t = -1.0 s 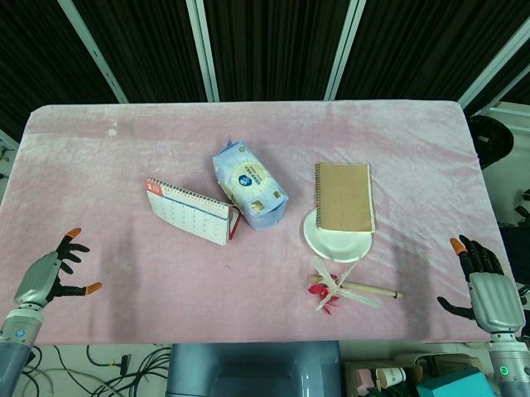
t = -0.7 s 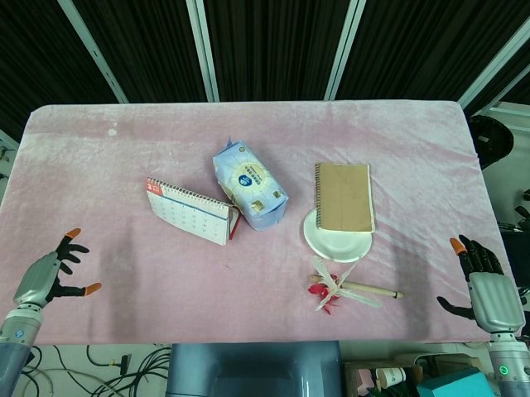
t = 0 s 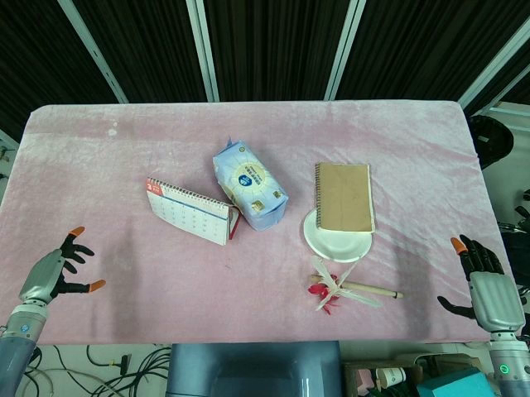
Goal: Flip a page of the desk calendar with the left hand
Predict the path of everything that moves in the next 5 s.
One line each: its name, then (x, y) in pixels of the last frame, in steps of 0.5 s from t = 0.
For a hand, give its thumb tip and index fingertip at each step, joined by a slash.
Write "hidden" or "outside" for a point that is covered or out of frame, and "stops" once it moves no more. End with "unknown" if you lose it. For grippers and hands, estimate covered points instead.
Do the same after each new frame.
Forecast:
white spiral desk calendar: (192, 211) (192, 211) (192, 211) (192, 211) (192, 212) (193, 214) (193, 217) (192, 219) (191, 217) (191, 189) (196, 189)
left robot hand: (105, 282)/(84, 227) (126, 267)/(109, 218) (151, 256)/(134, 212) (162, 255)/(147, 212) (169, 255)/(153, 211) (174, 256)/(157, 212) (178, 258)/(160, 213) (182, 264)/(163, 218) (181, 261)/(165, 217) (194, 248)/(195, 205) (193, 227)/(201, 171)

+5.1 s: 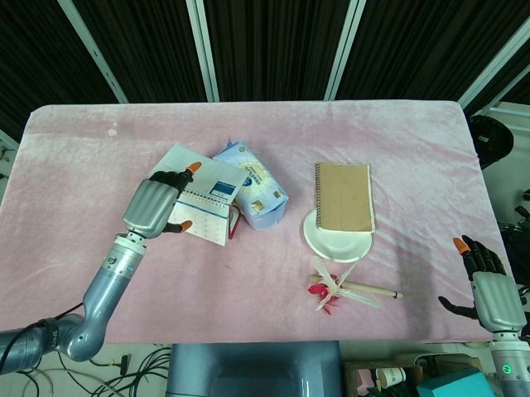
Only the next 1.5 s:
left robot hand: (192, 222)/(200, 163) (174, 220)/(185, 162) (165, 220)/(173, 161) (160, 219)/(166, 158)

